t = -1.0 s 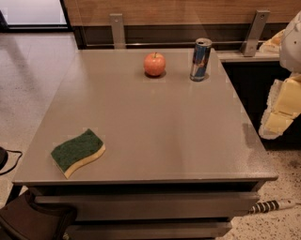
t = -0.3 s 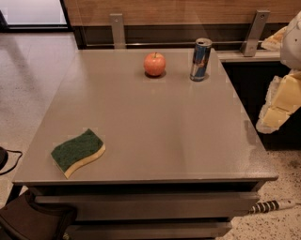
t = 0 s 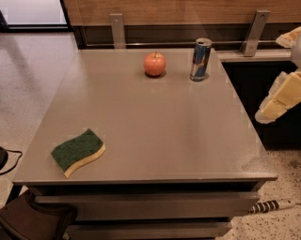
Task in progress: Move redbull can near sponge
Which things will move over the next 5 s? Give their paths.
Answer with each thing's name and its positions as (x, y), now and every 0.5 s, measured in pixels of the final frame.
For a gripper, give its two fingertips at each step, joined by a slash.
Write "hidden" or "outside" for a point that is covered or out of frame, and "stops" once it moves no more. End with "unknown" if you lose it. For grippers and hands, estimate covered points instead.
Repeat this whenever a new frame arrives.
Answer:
robot gripper with yellow fingers: (260, 120)/(277, 41) (248, 103)/(284, 37) (235, 79)/(279, 22) (226, 64)/(274, 14) (223, 63)/(270, 15) (210, 60)/(251, 20) (201, 63)/(237, 30) (194, 67)/(228, 38) (188, 68)/(218, 42) (187, 62)/(205, 47) (186, 59)/(198, 49)

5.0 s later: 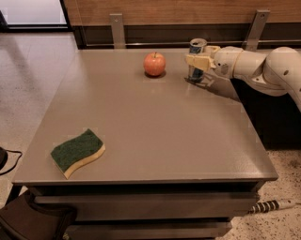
blue and silver Red Bull can: (197, 60) (196, 60) (198, 59) (200, 58) (192, 66) (182, 76) (174, 86) (162, 98) (145, 113) (135, 125) (133, 127)
robot gripper with yellow fingers: (186, 59)/(198, 49) (186, 58)/(197, 49) (188, 57)/(199, 47) (189, 56)/(201, 46) (181, 64)/(194, 52) (170, 74)/(184, 61) (161, 85)/(175, 71) (149, 97)/(164, 82) (130, 113)/(146, 97) (119, 124)/(136, 108) (116, 127)/(133, 110)

